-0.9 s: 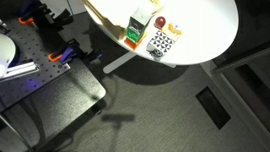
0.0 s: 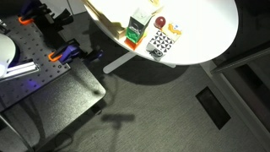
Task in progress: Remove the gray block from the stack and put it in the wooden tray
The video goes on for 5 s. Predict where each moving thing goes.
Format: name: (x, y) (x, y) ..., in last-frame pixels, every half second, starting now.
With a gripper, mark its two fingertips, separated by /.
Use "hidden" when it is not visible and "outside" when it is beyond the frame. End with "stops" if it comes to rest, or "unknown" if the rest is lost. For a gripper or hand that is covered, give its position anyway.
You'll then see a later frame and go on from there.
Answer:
black robot gripper: outside outside outside outside outside (147, 12)/(125, 0) (148, 16)/(126, 0) (149, 18)/(126, 1) (150, 18)/(127, 1) (153, 21)/(131, 4) (153, 26)/(133, 9)

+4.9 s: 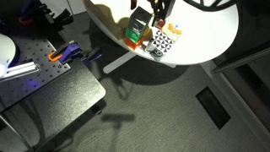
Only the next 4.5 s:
dark gray block: (139, 20) (140, 19) (140, 11) (137, 2) (129, 0) (124, 4) (119, 9) (117, 11) stops
black robot gripper: (153, 26)/(132, 9) (148, 25)/(135, 13) (148, 15)/(135, 4) (145, 2)/(131, 0) outside outside outside (141, 7)/(119, 0) outside outside

